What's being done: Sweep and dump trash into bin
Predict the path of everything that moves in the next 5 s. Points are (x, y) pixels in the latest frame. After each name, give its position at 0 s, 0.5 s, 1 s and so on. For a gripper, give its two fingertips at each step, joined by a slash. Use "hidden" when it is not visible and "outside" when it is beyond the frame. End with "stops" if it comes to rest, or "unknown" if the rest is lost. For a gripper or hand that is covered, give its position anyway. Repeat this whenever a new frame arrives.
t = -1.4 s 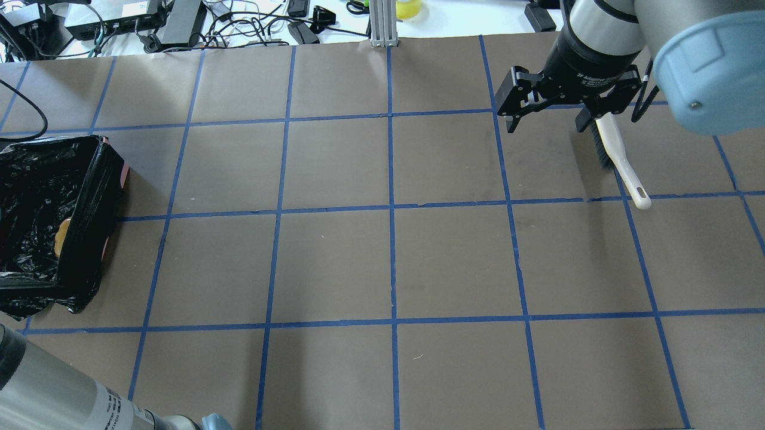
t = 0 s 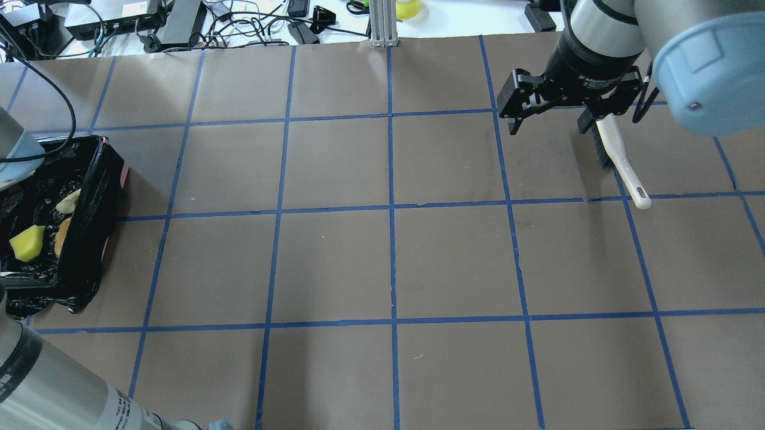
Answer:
beige dustpan: hidden (5, 145) (28, 124) (96, 118) (162, 125) (208, 132) (230, 134) (241, 137) (249, 142) (250, 146) (251, 150)
robot's left gripper: outside outside outside (23, 65)/(37, 53) (101, 98)/(110, 85) (153, 114)/(161, 101) (178, 127)/(184, 114) (191, 137)/(193, 124) (200, 145)/(202, 133) stops

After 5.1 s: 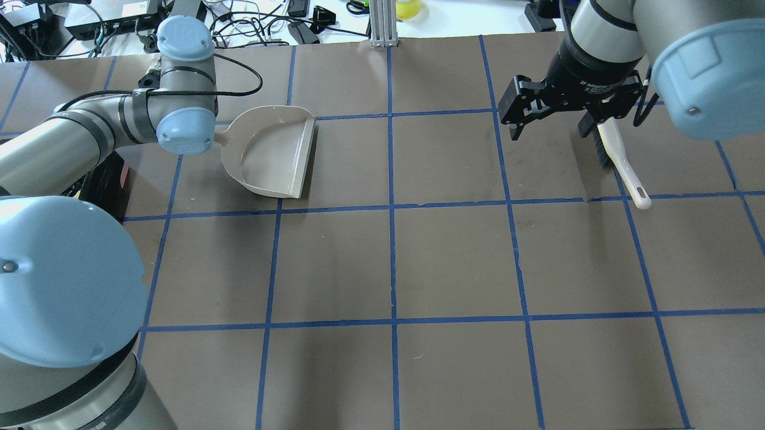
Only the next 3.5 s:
robot's left gripper: (201, 149)/(205, 136) (193, 147)/(201, 121) (177, 114)/(201, 78) (169, 101)/(211, 75) (168, 118)/(218, 99) (168, 136)/(221, 119) (170, 138)/(226, 130) (178, 141)/(236, 136)

